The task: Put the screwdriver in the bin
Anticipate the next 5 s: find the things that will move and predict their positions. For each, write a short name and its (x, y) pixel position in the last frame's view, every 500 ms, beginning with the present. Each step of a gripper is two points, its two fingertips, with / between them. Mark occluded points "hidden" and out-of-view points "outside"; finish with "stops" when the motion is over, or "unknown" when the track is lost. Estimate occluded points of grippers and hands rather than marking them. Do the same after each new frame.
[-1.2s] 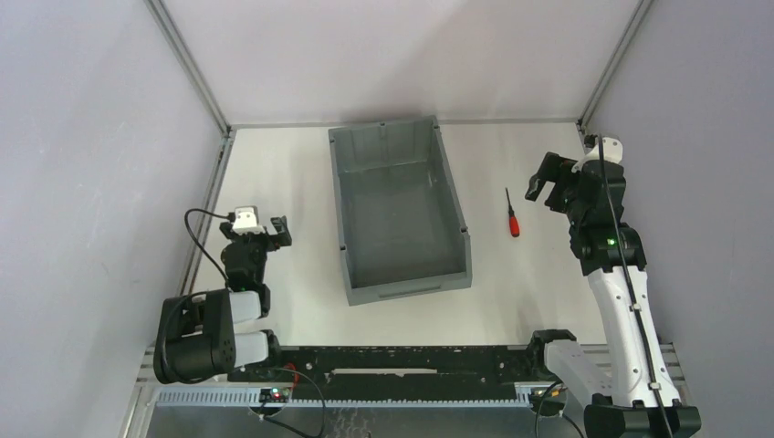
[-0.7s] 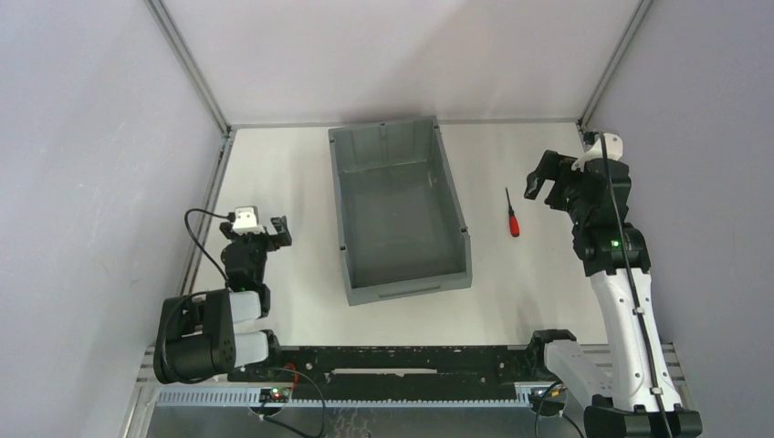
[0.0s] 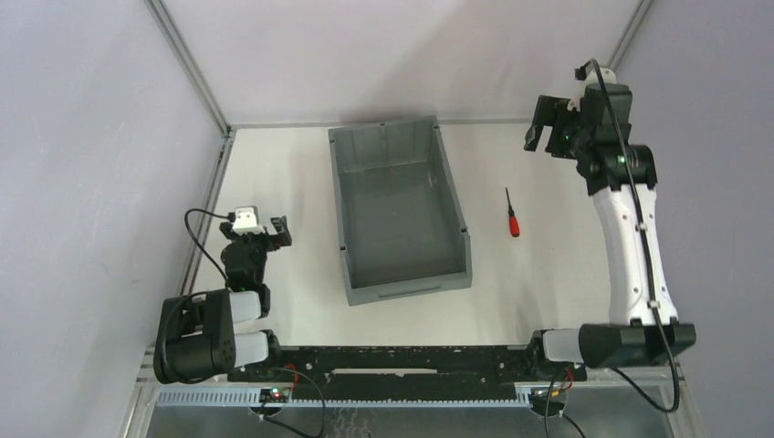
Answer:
red-handled screwdriver: (512, 214) (512, 214) (512, 214) (512, 214) (513, 214) (508, 210) (492, 170) (482, 129) (456, 112) (419, 134) (402, 182)
right gripper: (528, 149)/(577, 156) (512, 156)/(555, 161) (502, 200)/(536, 204) (501, 219)/(526, 223) (509, 224)/(520, 224) (503, 220)/(514, 221) (488, 178)/(496, 182) (476, 135)/(484, 141) (448, 118)/(457, 126) (411, 142)/(422, 148) (395, 191)/(407, 193)

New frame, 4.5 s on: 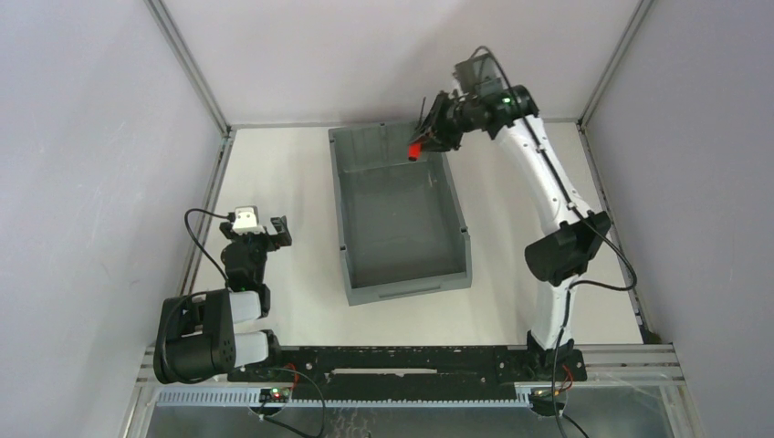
red-handled screwdriver: (418, 134) (401, 183) (402, 210) (404, 215) stops
right gripper: (410, 143)/(421, 149) (395, 192)/(407, 194) (396, 220)/(408, 220) (395, 225)/(412, 225) (391, 224)/(414, 226) (386, 201)/(421, 202) (411, 166)/(451, 167) (469, 149)/(513, 153) (503, 178)/(544, 185) (505, 218)/(540, 224) (505, 231)/(537, 238)

